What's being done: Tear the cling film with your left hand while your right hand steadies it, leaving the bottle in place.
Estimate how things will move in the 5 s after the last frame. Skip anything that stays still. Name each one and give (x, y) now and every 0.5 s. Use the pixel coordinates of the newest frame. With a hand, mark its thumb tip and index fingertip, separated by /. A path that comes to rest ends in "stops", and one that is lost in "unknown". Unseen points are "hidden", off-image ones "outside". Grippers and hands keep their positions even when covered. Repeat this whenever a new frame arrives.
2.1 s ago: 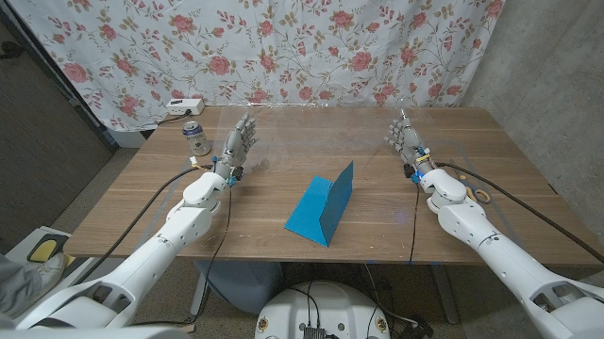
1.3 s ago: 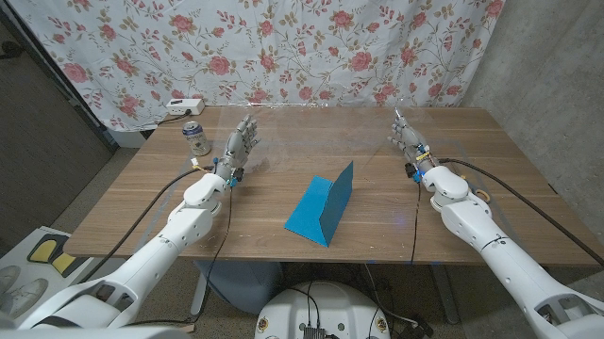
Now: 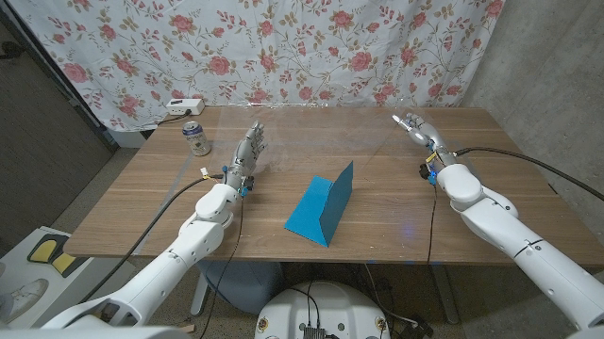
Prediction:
right robot hand: (394, 116)/(407, 115) (394, 119)/(411, 115) (395, 122)/(416, 115) (399, 125)/(422, 116) (402, 128)/(427, 117) (407, 131)/(432, 119) (413, 134)/(437, 123) (419, 137)/(441, 124) (427, 138)/(448, 127) (433, 143)/(455, 130) (439, 149)/(458, 136)

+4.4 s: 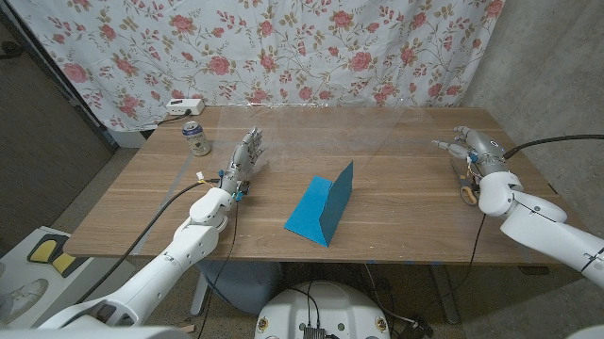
right robot hand: (432, 142)/(454, 129) (438, 148)/(457, 135) (444, 154)/(461, 140) (449, 160)/(464, 146) (452, 166)/(467, 152) (454, 171)/(469, 159) (455, 175)/(471, 164) (455, 177)/(472, 168) stops

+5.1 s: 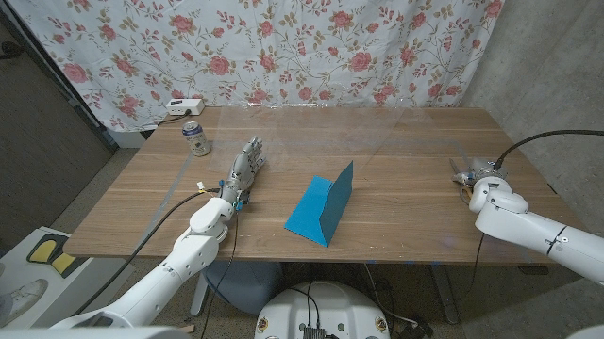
grey and orange scissors: (469, 186) (471, 185) (473, 184) (473, 184) (470, 189) (469, 183) (469, 173) (460, 165) (445, 159) (433, 154) (418, 148)
left robot hand: (255, 137)/(261, 140) (255, 137)/(261, 140) (255, 137)/(261, 140) (255, 138)/(261, 141) (255, 138)/(261, 141) (255, 138)/(263, 141) (257, 136)/(264, 139) (259, 134)/(266, 136) (260, 132)/(269, 133) (262, 131)/(271, 132) (265, 130)/(274, 131)
right robot hand: (453, 178)/(469, 170) (457, 178)/(469, 170) (461, 177)/(469, 170) (463, 179)/(468, 171) (460, 182)/(467, 172) (458, 174)/(464, 163) (459, 162)/(461, 153) (452, 154)/(453, 146) (439, 147)/(441, 138) (424, 141)/(427, 131) (410, 135)/(413, 125)

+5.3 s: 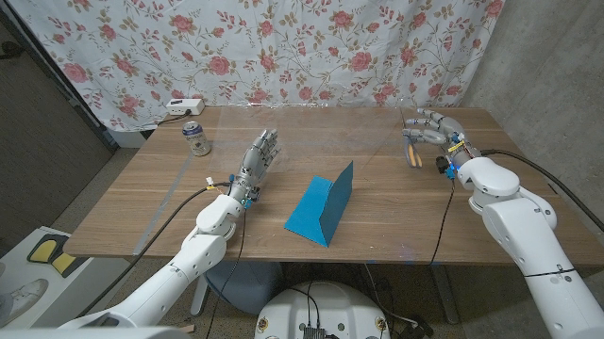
grey and orange scissors: (410, 144) (398, 137) (388, 130) (379, 122) (373, 117) (368, 115) (366, 113) (362, 112) (359, 112) (356, 113) (353, 114)
left robot hand: (266, 130)/(276, 131) (267, 129)/(277, 130) (272, 126)/(281, 126) (277, 124)/(287, 124) (286, 127)/(297, 126) (292, 127)/(304, 127) (300, 129)/(313, 132) (309, 130)/(322, 134) (316, 130)/(331, 135) (322, 131)/(336, 135) (324, 131)/(339, 135)
right robot hand: (403, 132)/(407, 121) (392, 125)/(395, 115) (383, 116)/(386, 106) (375, 107)/(377, 97) (368, 103)/(372, 91) (364, 101)/(367, 89) (362, 98)/(364, 88) (359, 97)/(361, 87) (356, 98)/(358, 87) (353, 99)/(355, 89) (350, 101)/(351, 90)

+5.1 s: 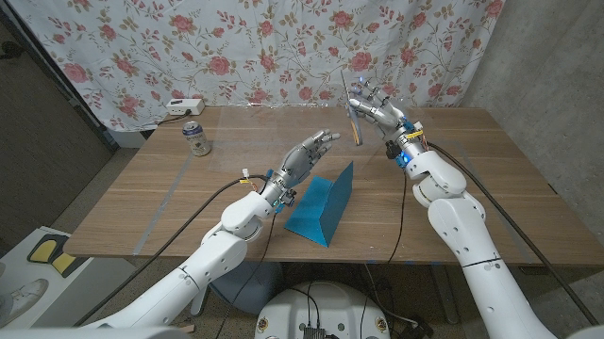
grey and orange scissors: (352, 115) (349, 116) (347, 116) (346, 116) (345, 116) stops
right robot hand: (349, 102)/(350, 90) (346, 103)/(348, 91) (344, 102)/(346, 91) (343, 102)/(345, 91) (342, 102)/(344, 91) (341, 102)/(343, 91) (338, 103)/(339, 91) (337, 105)/(338, 92) (336, 105)/(337, 94) (338, 106)/(339, 95) (339, 106)/(342, 95)

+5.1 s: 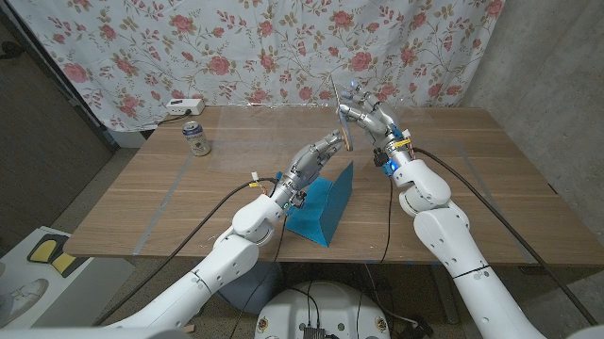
grey and orange scissors: (343, 120) (341, 121) (340, 122) (338, 124) (337, 125) (336, 127) stops
left robot hand: (335, 134)/(344, 137) (335, 135)/(344, 138) (335, 136)/(344, 139) (334, 137)/(345, 140) (334, 138)/(346, 141) (335, 139)/(348, 143) (335, 141)/(349, 144) stops
right robot hand: (340, 106)/(343, 95) (338, 109)/(341, 96) (336, 111)/(339, 98) (334, 112)/(339, 99) (333, 114)/(338, 100) (330, 115)/(337, 102) (327, 116)/(333, 103) (331, 112)/(338, 100) (329, 114)/(336, 102) stops

